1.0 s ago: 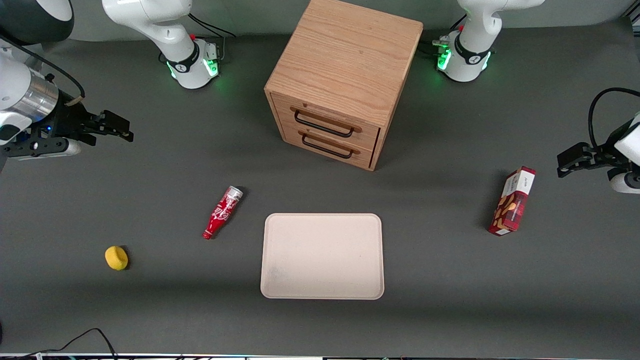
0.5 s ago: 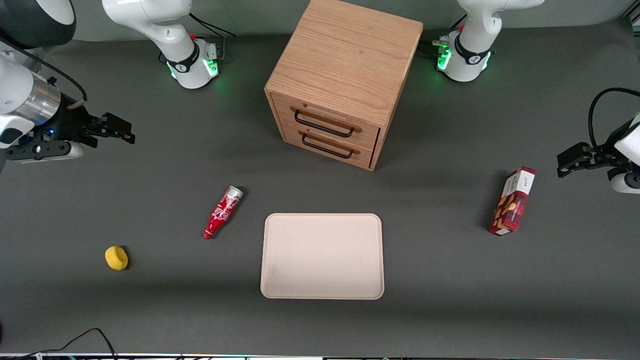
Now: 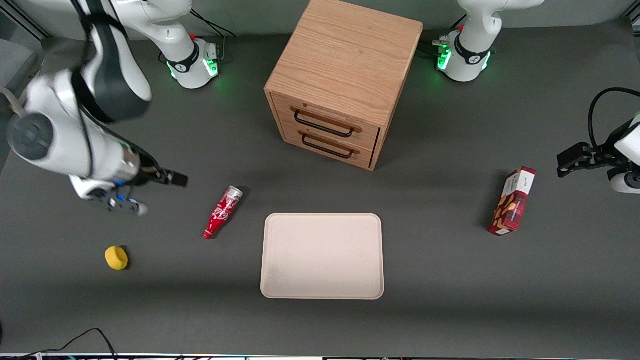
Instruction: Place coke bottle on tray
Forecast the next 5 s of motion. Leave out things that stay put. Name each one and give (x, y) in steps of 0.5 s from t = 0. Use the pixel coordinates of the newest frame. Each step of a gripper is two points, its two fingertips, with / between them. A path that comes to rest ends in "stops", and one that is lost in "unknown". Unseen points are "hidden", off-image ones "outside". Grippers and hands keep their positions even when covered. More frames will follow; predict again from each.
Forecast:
red coke bottle: (223, 211) (223, 211) (223, 211) (221, 211) (218, 211) (209, 207) (191, 197) (211, 209) (234, 225) (259, 245) (271, 251)
gripper: (155, 177)/(185, 183) (196, 199)/(219, 210) (209, 207)/(230, 220) (214, 208)/(234, 220) (218, 211)/(230, 219) (202, 208)/(215, 216) (149, 174)/(167, 182) (173, 192)/(191, 200) (237, 239)/(254, 243) (257, 254)/(273, 254) (266, 252)/(282, 251)

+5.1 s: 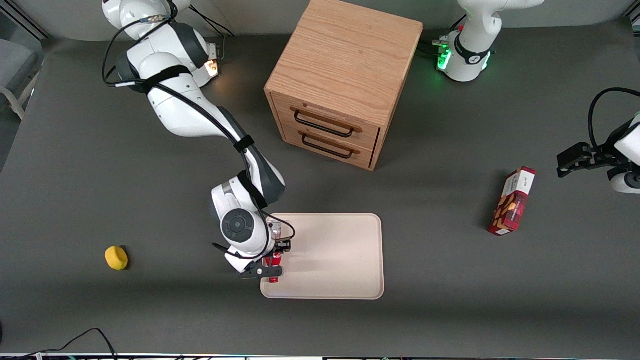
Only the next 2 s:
gripper: (266, 252)/(282, 251) (258, 254)/(285, 253) (256, 254)/(283, 253) (195, 221)/(225, 222) (133, 165)/(166, 162)

